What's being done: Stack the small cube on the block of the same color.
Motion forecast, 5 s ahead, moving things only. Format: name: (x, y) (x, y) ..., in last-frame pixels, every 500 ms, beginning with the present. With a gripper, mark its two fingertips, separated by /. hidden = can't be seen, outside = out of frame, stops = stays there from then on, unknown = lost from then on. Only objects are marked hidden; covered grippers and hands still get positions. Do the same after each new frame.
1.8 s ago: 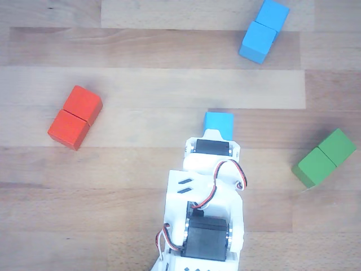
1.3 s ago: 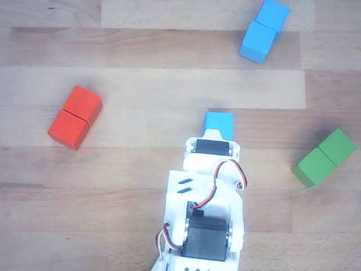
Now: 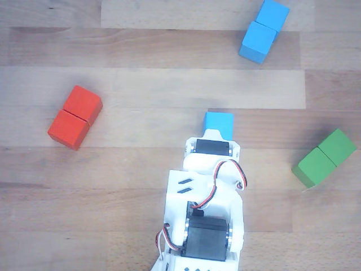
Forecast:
white robot gripper: (212, 133)/(212, 137) (206, 106)/(206, 110) (203, 103)/(204, 108) (204, 115)/(205, 123) (204, 128)/(206, 138) (211, 118)/(213, 143) (218, 105)/(221, 145) (218, 110)/(220, 143) (218, 114)/(219, 140) (222, 103)/(224, 129) (232, 75)/(235, 103)

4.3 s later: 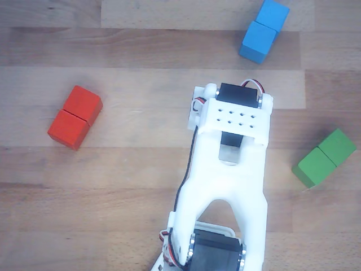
white robot gripper: (218, 114)/(219, 140) (228, 86)/(230, 113) (238, 62)/(240, 90) (246, 42)/(249, 69) (255, 21)/(258, 48) (257, 16)/(260, 43) (258, 15)/(261, 41) (260, 6)/(262, 42) (266, 6)/(268, 44) (317, 34)/(310, 67) (342, 34)/(330, 66)

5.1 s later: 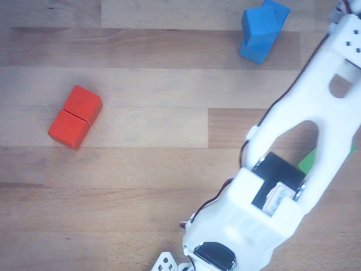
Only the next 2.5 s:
white robot gripper: (345, 33)/(333, 64) (261, 34)/(259, 61) (207, 104)/(206, 115) (197, 138)/(197, 142) (196, 134)/(196, 138) (196, 132)/(196, 136)

